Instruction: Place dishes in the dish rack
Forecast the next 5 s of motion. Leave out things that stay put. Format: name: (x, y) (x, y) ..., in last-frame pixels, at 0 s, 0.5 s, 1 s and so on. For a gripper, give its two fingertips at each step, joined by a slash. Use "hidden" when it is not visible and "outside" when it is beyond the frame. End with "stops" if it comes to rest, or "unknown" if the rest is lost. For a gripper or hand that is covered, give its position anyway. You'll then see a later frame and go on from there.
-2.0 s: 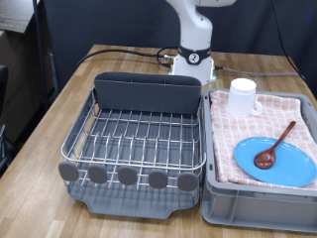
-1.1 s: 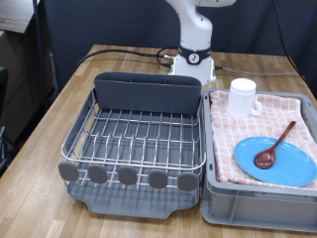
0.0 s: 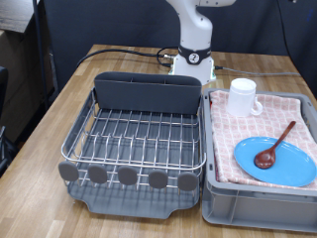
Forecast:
gripper: outside/(288, 1) (277, 8)/outside (278, 33)/outside (271, 65)/(309, 75) (273, 77)/(312, 87) (272, 97)/(309, 109) (266, 117)/(301, 130) (264, 127)/(298, 140) (264, 136)/(297, 148) (268, 141)/(288, 149) (274, 144)/(278, 146)

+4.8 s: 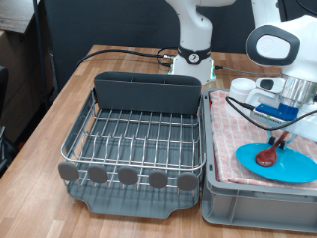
brown wooden spoon: (275, 145) (277, 142) (286, 130) (289, 109) (292, 91) (288, 79) (270, 68) (248, 56) (227, 51) (208, 46) (201, 43)
gripper: (269, 142)/(283, 148) (277, 143)/(281, 144) (285, 130)/(289, 131) (289, 108)/(293, 110) (290, 89)/(295, 91) (292, 82)/(296, 83) (271, 66)/(274, 68) (259, 59)/(262, 61) (231, 53)/(233, 54) (206, 48)/(207, 49) (203, 46)/(204, 48)

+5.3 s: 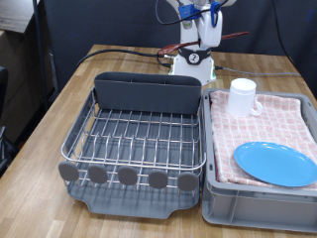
brown wooden spoon: (201, 43) (194, 42) (189, 44) (184, 46) (174, 56) (163, 72) (158, 87) stops
gripper: (201, 46)/(202, 47) (194, 47)/(195, 48) (189, 52)/(190, 54) (187, 50)/(187, 52) (173, 58)/(173, 59) (164, 68)/(164, 70) (162, 70)/(161, 81) (165, 64)/(164, 80) (177, 51)/(177, 66) (185, 46)/(193, 60) (199, 58)/(219, 69)

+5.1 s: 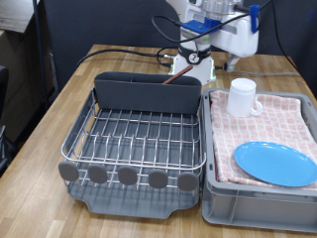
gripper: (203, 59)/(226, 70) (219, 61)/(249, 73) (228, 62)/(262, 73) (238, 80)/(274, 88) (238, 108)/(272, 114) (240, 113)/(274, 118) (240, 121)/(273, 124) (238, 131)/(270, 134) (236, 138)/(268, 141) (236, 142)/(268, 146) (239, 145)/(271, 148)

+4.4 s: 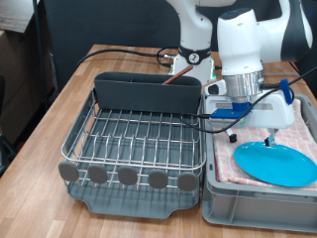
blue oval plate: (276, 164) (276, 164) (276, 164) (278, 165) (288, 166) (293, 165) (290, 163) (287, 161) (272, 145) (259, 124) (239, 106)
gripper: (236, 142)/(267, 145) (238, 144)/(270, 147) (240, 147)/(273, 150) (241, 148)/(274, 151) (250, 149)/(266, 151) (259, 150)/(261, 150) (256, 149)/(257, 149) (252, 137)/(253, 138) (242, 116)/(242, 116) (234, 92)/(235, 92) (229, 76)/(230, 76)

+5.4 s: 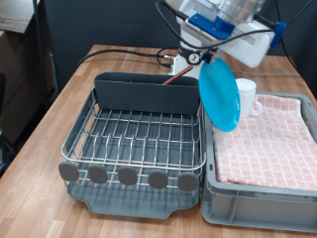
blue oval plate: (219, 94) (166, 76) (148, 75) (130, 76) (111, 76) (99, 83) (96, 99) (99, 112) (103, 120) (104, 125) (104, 125)
gripper: (204, 60)/(205, 60) (155, 39)/(156, 40) (136, 38)/(136, 38) (119, 38)/(120, 39) (95, 37)/(96, 37) (84, 47)/(84, 47) (81, 66)/(82, 67) (85, 81)/(85, 81) (89, 88)/(90, 89) (91, 84)/(102, 91) (90, 67)/(120, 86)

